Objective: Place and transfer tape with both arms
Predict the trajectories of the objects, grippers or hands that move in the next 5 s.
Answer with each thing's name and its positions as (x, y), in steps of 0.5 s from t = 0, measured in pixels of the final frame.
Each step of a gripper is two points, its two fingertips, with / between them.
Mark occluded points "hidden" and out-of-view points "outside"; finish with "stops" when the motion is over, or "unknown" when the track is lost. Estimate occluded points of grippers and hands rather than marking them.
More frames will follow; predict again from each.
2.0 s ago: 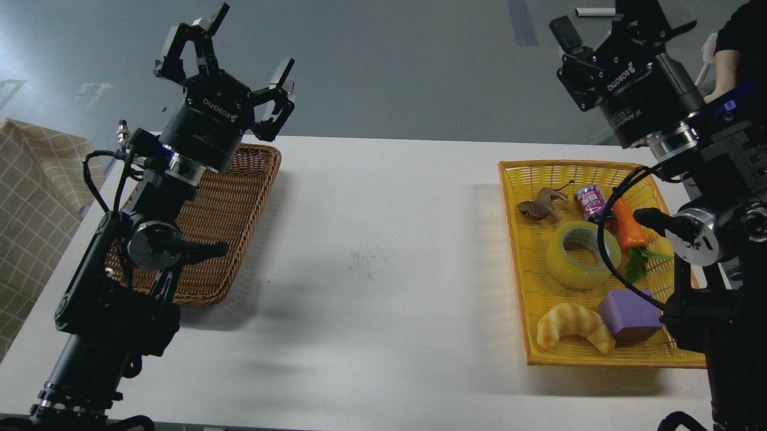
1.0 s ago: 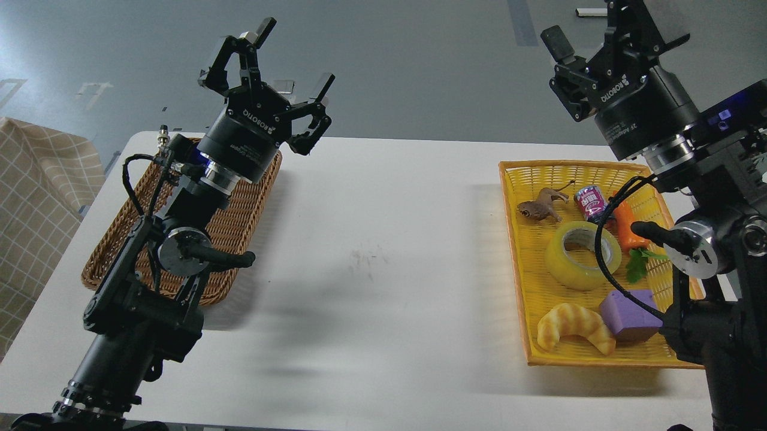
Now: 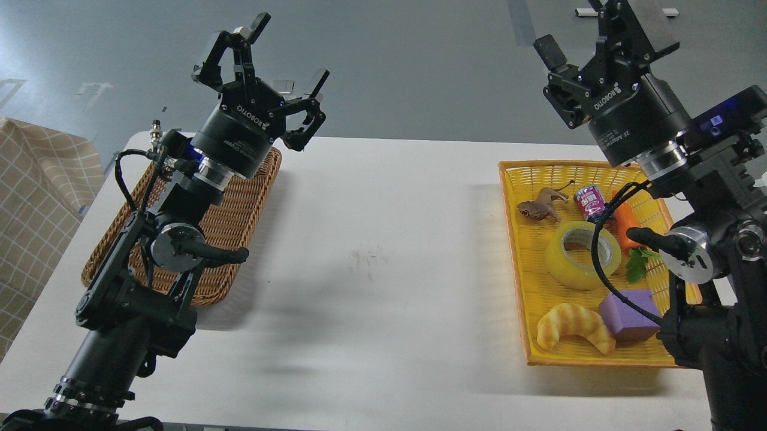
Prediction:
robot's left gripper: (264, 16)/(319, 67) (264, 15)/(319, 66) (272, 22)/(324, 75) (273, 31)/(323, 83) (273, 36)/(322, 87) (273, 42)/(321, 93) (267, 42)/(316, 92) (268, 40)/(317, 90) (261, 37)/(310, 86) (249, 32)/(299, 82) (243, 31)/(293, 80)
robot's right gripper: outside/(543, 34) outside/(532, 40) (533, 13)/(516, 65) (594, 121)/(630, 133) (640, 132)/(682, 142) (698, 117)/(737, 138) (692, 194)/(738, 206) (643, 213)/(686, 220) (617, 221)/(658, 225) (606, 237)/(643, 239) (594, 243)/(627, 246)

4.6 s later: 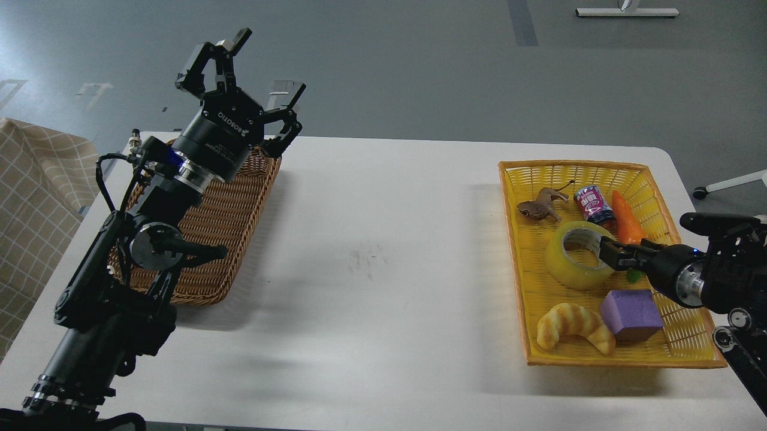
yellow tape roll: (582, 255) (582, 255) (581, 255) (588, 244) (564, 190) (493, 179) (406, 214) (397, 246) (398, 255) stops
robot's left gripper: (246, 32)/(297, 81) (243, 31)/(293, 80) (242, 32)/(292, 81) (242, 36)/(291, 85) (244, 39)/(293, 87) (243, 37)/(292, 86) (240, 38)/(289, 86) (236, 38)/(285, 86) (228, 37)/(279, 85) (226, 42)/(276, 89) (167, 0)/(232, 49)
robot's right gripper: (602, 241)/(637, 243) (592, 246)/(625, 249) (600, 254)/(602, 255) (606, 249)/(607, 249) (608, 160)/(608, 160) (491, 159)/(491, 159) (414, 202)/(414, 202) (411, 236)/(412, 236) (400, 248)/(427, 237) (388, 203)/(431, 189) (444, 71)/(471, 100)

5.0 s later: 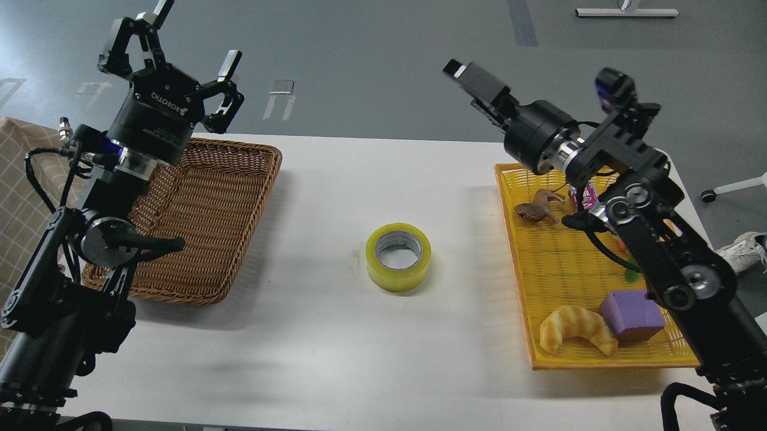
robot's left gripper: outside/(231, 48) outside/(230, 48) outside/(219, 49) (337, 163)/(300, 157) (384, 206)/(346, 186) (426, 227)/(390, 201) (416, 232)/(381, 205) (404, 232)/(369, 208) (412, 246)/(378, 221) (400, 247)/(389, 237) (396, 238)/(391, 234)
robot's right gripper: (451, 63)/(474, 96) outside/(553, 23) outside/(565, 23) outside outside outside outside outside outside outside outside/(618, 9)

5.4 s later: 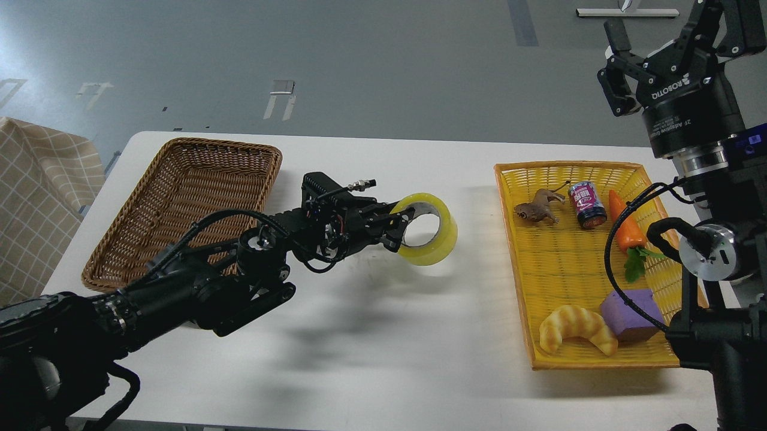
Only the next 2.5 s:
yellow tape roll: (422, 229) (339, 151) (248, 160) (209, 181) (203, 187) (203, 187)
robot's left gripper: (413, 206)/(408, 202) (333, 135)/(327, 131) (232, 147)/(225, 143) (201, 169)/(180, 160) (197, 187)/(158, 171) (221, 78)/(188, 87)
robot's right gripper: outside/(617, 17) outside/(616, 24) outside/(614, 28) outside/(612, 34) outside/(610, 37) outside/(590, 43)

